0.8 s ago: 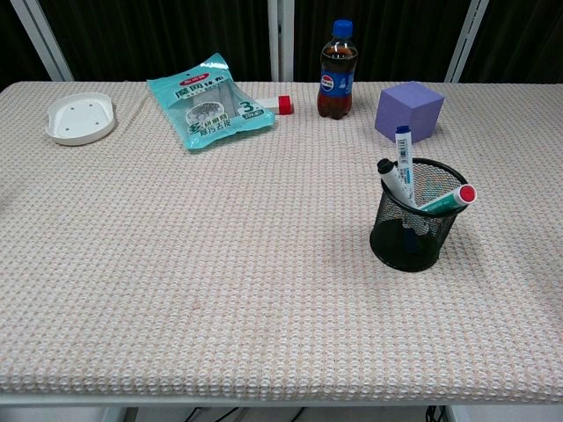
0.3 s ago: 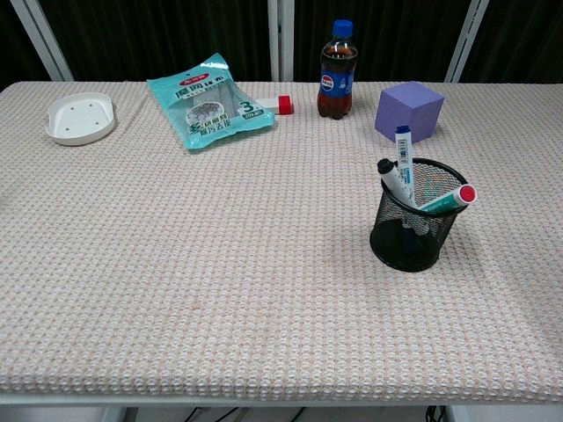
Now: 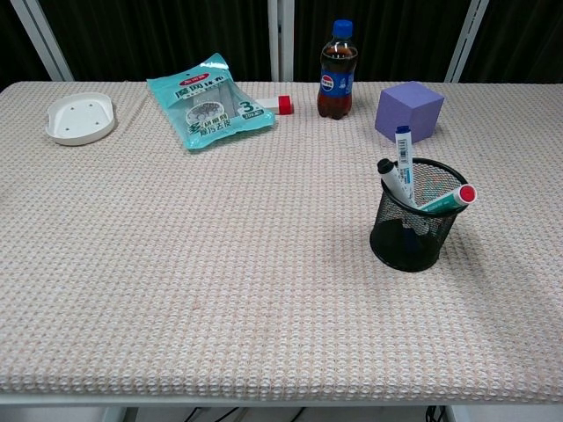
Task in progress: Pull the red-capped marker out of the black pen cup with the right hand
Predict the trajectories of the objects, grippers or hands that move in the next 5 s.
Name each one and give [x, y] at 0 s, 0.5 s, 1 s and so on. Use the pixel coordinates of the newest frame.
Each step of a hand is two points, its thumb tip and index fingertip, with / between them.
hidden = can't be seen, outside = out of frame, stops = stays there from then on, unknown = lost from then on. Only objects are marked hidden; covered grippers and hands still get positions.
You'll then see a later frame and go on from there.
red-capped marker with green label: [433, 208] [433, 208] [433, 208] [433, 208] [433, 208] [438, 201] [473, 134] [519, 97] [557, 131] [515, 193] [488, 219]
right robot hand: outside outside [483, 218]/[447, 153] [465, 216]/[441, 171] [460, 211]/[445, 185] [461, 204]/[454, 184] outside outside outside [553, 205]/[552, 111] outside

